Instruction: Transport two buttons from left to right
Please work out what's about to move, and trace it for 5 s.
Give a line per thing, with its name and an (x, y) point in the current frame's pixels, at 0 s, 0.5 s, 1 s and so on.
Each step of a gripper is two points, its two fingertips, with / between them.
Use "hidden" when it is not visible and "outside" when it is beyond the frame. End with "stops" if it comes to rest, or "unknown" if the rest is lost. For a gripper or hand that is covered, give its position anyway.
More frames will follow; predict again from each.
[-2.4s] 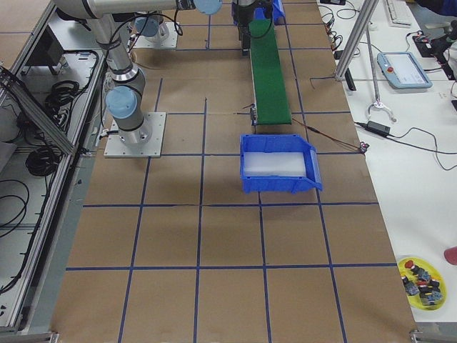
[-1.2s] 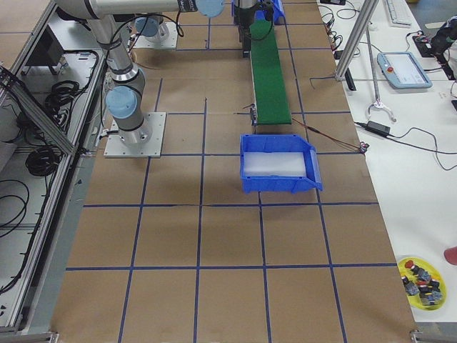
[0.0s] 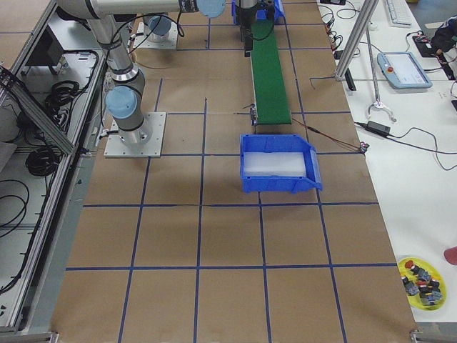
robot's left gripper: outside outside outside outside/(248, 0) (247, 3)/(247, 10) (245, 6)/(245, 14) (244, 8)/(245, 14) (245, 9)/(246, 12) outside/(248, 1) outside outside

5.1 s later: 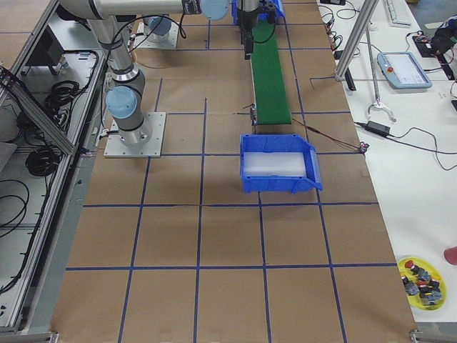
yellow-capped push button: hidden hidden (262, 25) (262, 26) (263, 29) (263, 31) (263, 33) (264, 35) (264, 38) (264, 40) (265, 43)
robot's left gripper: outside (258, 8)/(259, 12) (259, 25)/(259, 28) (260, 29)/(261, 33) (264, 20)/(264, 28) (262, 5)/(263, 14) outside/(266, 2) outside outside outside (261, 0)/(263, 7)

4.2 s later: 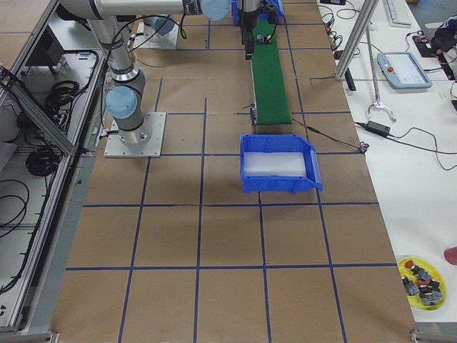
yellow-capped push button: (264, 39) (264, 41) (265, 44) (265, 47) (265, 49) (266, 51) (266, 54) (266, 56) (267, 59) (267, 61) (268, 64)
robot's left gripper: outside outside/(262, 2) (261, 2)/(262, 9) (261, 5)/(262, 12) (261, 6)/(263, 12) (263, 4)/(264, 8) outside outside outside (260, 2)/(260, 5) (260, 12)/(260, 16)

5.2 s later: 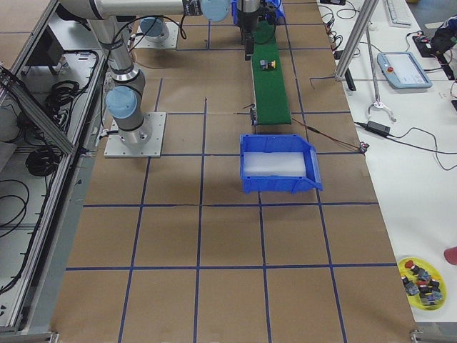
yellow-capped push button: (268, 65) (268, 68) (269, 71) (269, 73) (270, 76) (270, 79) (271, 82) (271, 85) (271, 88) (272, 91) (273, 94)
robot's left gripper: (260, 17)/(260, 21) (260, 22)/(260, 26) (261, 19)/(262, 26) (261, 6)/(261, 14) outside outside stops
robot's right gripper: (244, 46)/(248, 60) (244, 46)/(248, 60) (244, 46)/(247, 60) (247, 48)/(250, 62) (257, 51)/(261, 65) (270, 58)/(274, 71) (280, 65)/(285, 78) (282, 73)/(286, 86) (281, 77)/(285, 90) (280, 82)/(282, 95) (275, 87)/(277, 100)

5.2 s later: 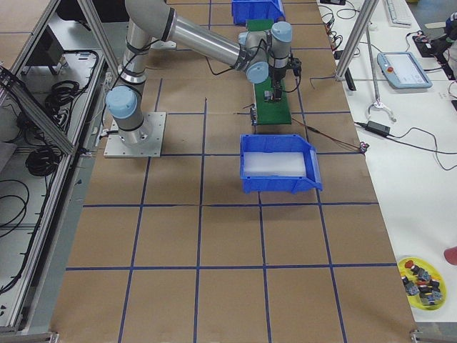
yellow-capped push button: (273, 95) (274, 98) (275, 100) (273, 113) (270, 128) (267, 142) (264, 151) (260, 160) (258, 167) stops
red-capped push button: hidden hidden hidden hidden hidden (266, 57) (267, 60) (267, 62) (268, 65) (268, 67) hidden
robot's right gripper: (273, 88)/(276, 101) (273, 92)/(275, 105) (275, 99)/(276, 105) (284, 95)/(285, 101) (277, 116)/(278, 123) (267, 144)/(269, 152) (266, 155)/(267, 163) (260, 162)/(261, 170) (259, 165)/(260, 174) (259, 158)/(262, 177) (264, 150)/(266, 168)

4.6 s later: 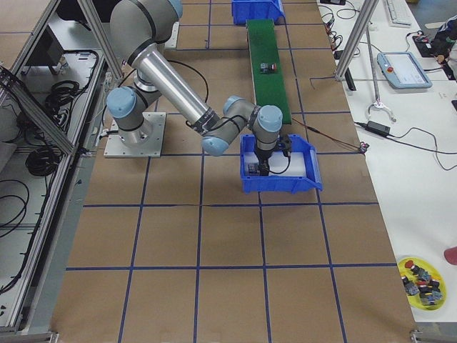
red-capped push button: (268, 68) hidden hidden hidden hidden (271, 83) (271, 86) (272, 89) (272, 92) (272, 94) (273, 97)
robot's right gripper: (260, 158)/(262, 176) (265, 145)/(268, 163) (271, 115)/(271, 132) (266, 79)/(264, 94) (255, 67)/(255, 81) (252, 69)/(251, 83) (252, 72)/(252, 86) (256, 78)/(255, 92) (261, 83)/(261, 97) (267, 89)/(267, 103) (269, 93)/(269, 106)

